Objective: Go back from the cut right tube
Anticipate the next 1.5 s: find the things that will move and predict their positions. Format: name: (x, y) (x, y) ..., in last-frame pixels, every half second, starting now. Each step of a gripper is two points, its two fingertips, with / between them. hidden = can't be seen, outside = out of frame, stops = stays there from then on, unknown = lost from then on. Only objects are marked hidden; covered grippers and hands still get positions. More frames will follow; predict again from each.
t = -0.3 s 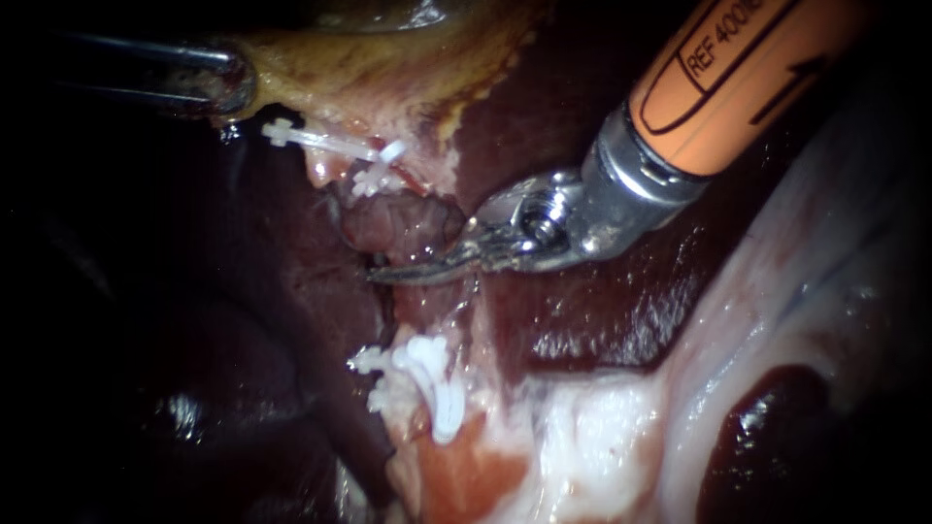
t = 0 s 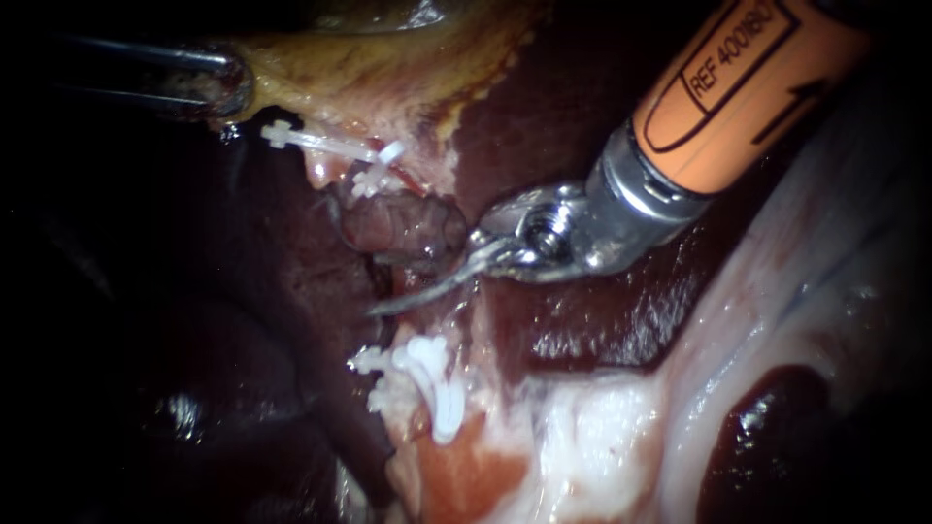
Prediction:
yellow gallbladder with clipped tubes: (399, 67) (399, 67) (403, 70) (429, 87)
left forceps gripper: (243, 67)/(239, 106) (243, 67)/(239, 106) (248, 73)/(243, 111) (314, 113)/(312, 149)
right scissors gripper: (367, 310)/(368, 313) (418, 272)/(433, 351) (590, 239)/(601, 332) (596, 240)/(607, 331)

